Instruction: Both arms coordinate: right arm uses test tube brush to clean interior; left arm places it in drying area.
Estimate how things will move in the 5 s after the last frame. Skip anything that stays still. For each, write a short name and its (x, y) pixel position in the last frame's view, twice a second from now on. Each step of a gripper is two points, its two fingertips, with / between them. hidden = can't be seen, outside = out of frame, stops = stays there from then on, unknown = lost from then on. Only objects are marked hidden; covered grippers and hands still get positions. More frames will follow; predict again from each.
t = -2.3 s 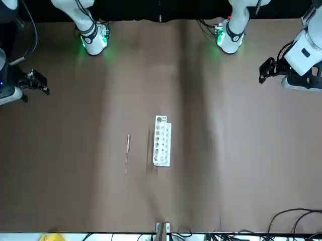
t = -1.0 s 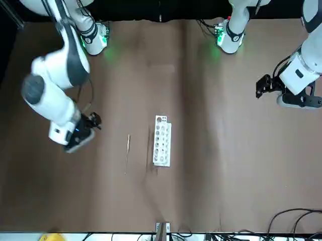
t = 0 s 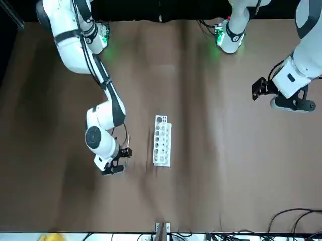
thin test tube brush: (127, 152) (127, 152) (127, 152) (127, 152) (127, 150) (127, 147) (128, 144) (132, 142) (139, 142) (146, 143) (152, 143)
left gripper: (130, 156)/(129, 153) (131, 158)/(127, 156) (131, 158)/(127, 157) (129, 158)/(126, 158) (129, 156)/(127, 155) (130, 152)/(128, 151) (130, 148)/(129, 146) (135, 145)/(133, 143) (143, 144)/(142, 142) (149, 143)/(149, 141) (153, 144)/(153, 142)
right gripper: (253, 97)/(254, 100) (252, 97)/(253, 100) (250, 97)/(252, 100) (250, 97)/(251, 100) (247, 96)/(248, 99) (247, 96)/(248, 98) (247, 95)/(248, 98) stops

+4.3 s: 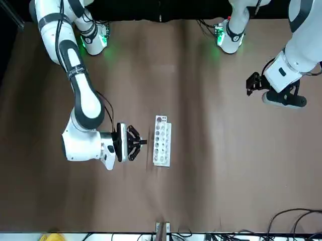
thin test tube brush: (143, 143) (149, 143) (154, 141) (157, 139) (159, 137) (159, 138) (158, 139) (158, 140) (157, 141) stops
left gripper: (147, 143)/(147, 141) (151, 144)/(151, 142) (155, 142)/(155, 140) (158, 139)/(158, 137) (160, 138)/(160, 136) (160, 138)/(160, 136) (159, 140)/(159, 138) (159, 141)/(159, 139) (159, 141)/(159, 139) (158, 143)/(158, 141) (158, 144)/(158, 142)

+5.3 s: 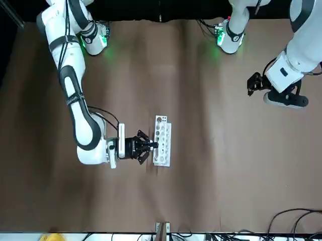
thin test tube brush: (157, 145) (156, 145) (156, 146) (156, 146) (157, 145) (156, 145) (156, 143) (154, 142) (154, 141) (151, 142) (138, 149)
left gripper: (158, 146)/(158, 144) (157, 147)/(157, 145) (157, 148)/(157, 146) (157, 148)/(157, 146) (158, 148)/(158, 146) (158, 148)/(158, 146) (156, 145)/(156, 143) (154, 142)/(154, 140) (154, 141)/(154, 139) (151, 143)/(151, 141) (139, 150)/(139, 148)
right gripper: (249, 93)/(250, 96) (248, 93)/(250, 96) (246, 95)/(248, 97) (240, 97)/(242, 100) (230, 97)/(232, 104) (217, 92)/(223, 113) (208, 104)/(208, 129) (197, 119)/(194, 144) (183, 134)/(182, 157) (170, 143)/(171, 166) (164, 143)/(165, 166)

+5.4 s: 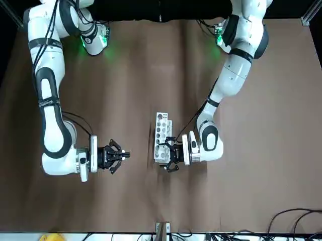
thin test tube brush: (129, 154) (117, 154) (108, 147) (113, 143) (118, 140) (122, 140) (124, 141) stops
clear glass test tube: (157, 147) (157, 147) (157, 147) (157, 147) (157, 148) (157, 148) (156, 147) (154, 146) (155, 144) (159, 141) (164, 139)
left gripper: (130, 156)/(130, 154) (117, 155)/(117, 153) (113, 151)/(112, 149) (117, 149)/(116, 147) (120, 149)/(120, 147) (122, 148)/(122, 146) (124, 148)/(123, 146) (125, 148)/(125, 146) (119, 145)/(119, 143) (102, 139)/(101, 136) (84, 133)/(83, 129)
right gripper: (158, 144)/(159, 166) (157, 142)/(157, 163) (155, 143)/(155, 158) (156, 144)/(155, 155) (157, 146)/(154, 153) (157, 146)/(154, 153) (155, 145)/(153, 151) (152, 143)/(152, 150) (153, 142)/(153, 149) (157, 144)/(157, 149) (162, 146)/(162, 149)

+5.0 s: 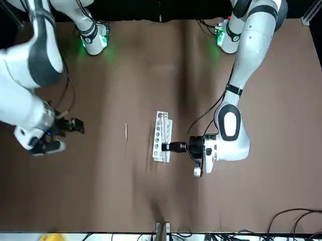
clear glass test tube: (164, 139) (164, 135) (165, 135) (167, 138) (176, 145) (171, 147) (170, 148) (170, 148) stops
left gripper: (84, 133)/(83, 129) (69, 115)/(68, 111) (59, 102)/(58, 99) (57, 98)/(56, 94) (48, 94)/(47, 91) (54, 93)/(54, 90) (58, 92)/(58, 89) (61, 91)/(61, 87) (63, 91)/(63, 87) stops
right gripper: (162, 146)/(162, 149) (163, 140)/(163, 145) (165, 138)/(164, 143) (168, 139)/(167, 145) (177, 145)/(175, 151) (171, 143)/(169, 150) (170, 144)/(168, 151) (170, 146)/(168, 152) stops

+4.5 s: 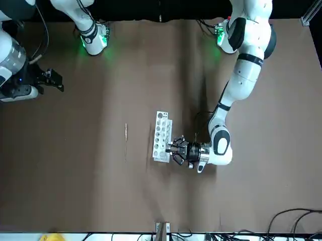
right gripper: (168, 145)/(166, 151) (168, 146)/(166, 152) (168, 147)/(166, 153) (168, 148)/(166, 155) (168, 148)/(166, 155) (168, 148)/(166, 155) (168, 149)/(166, 155) (170, 148)/(170, 161) (173, 147)/(173, 166) (193, 144)/(192, 164) (228, 130)/(220, 146)

